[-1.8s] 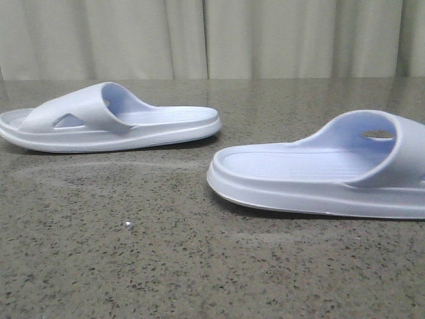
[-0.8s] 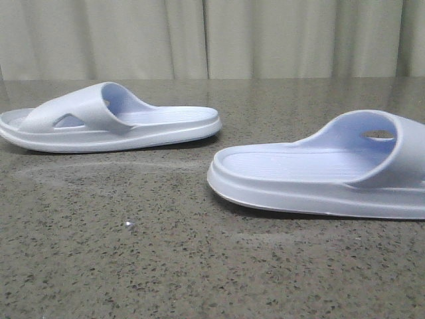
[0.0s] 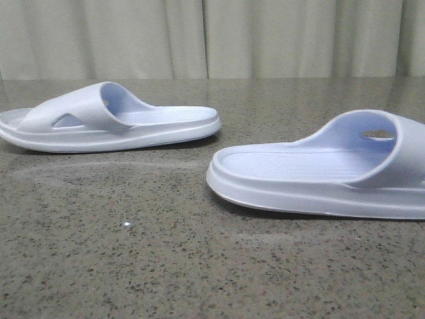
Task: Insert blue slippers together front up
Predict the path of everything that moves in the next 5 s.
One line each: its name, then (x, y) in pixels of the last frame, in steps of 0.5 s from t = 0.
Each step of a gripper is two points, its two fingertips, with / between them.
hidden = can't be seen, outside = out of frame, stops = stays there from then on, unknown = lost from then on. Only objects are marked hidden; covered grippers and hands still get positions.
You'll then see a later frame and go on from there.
pale blue slipper: (110, 121) (110, 121) (110, 121) (110, 121) (110, 121) (110, 121) (110, 121) (110, 121) (112, 120) (97, 115) (79, 94)
pale blue slipper: (360, 170) (360, 170) (360, 170) (360, 170) (360, 170) (354, 168) (350, 165) (349, 165) (350, 163) (350, 142) (335, 87)
left gripper: outside outside outside outside outside outside outside (12, 76)/(2, 137) (25, 100)/(14, 133) (32, 114)/(21, 131) outside

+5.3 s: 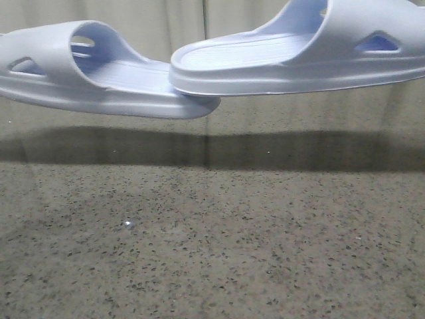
pale blue slipper: (88, 74) (123, 57) (117, 87) (115, 93) (117, 78) (112, 97) (109, 115) (108, 126) stops
pale blue slipper: (317, 50) (285, 40) (228, 68) (199, 78) (206, 60) (200, 89) (187, 95) (176, 92) stops
left gripper: outside (32, 21)/(19, 37) (34, 42)/(22, 60) (40, 49)/(27, 67) (33, 42)/(22, 60) (25, 58)/(15, 76) (13, 31)/(6, 79) (3, 1)/(0, 76) outside outside outside
right gripper: outside (393, 30)/(404, 45) (327, 59)/(336, 72) (288, 69)/(297, 81) (299, 55)/(309, 70) (359, 39)/(366, 57) (384, 30)/(390, 48) (394, 25)/(401, 42) outside outside outside

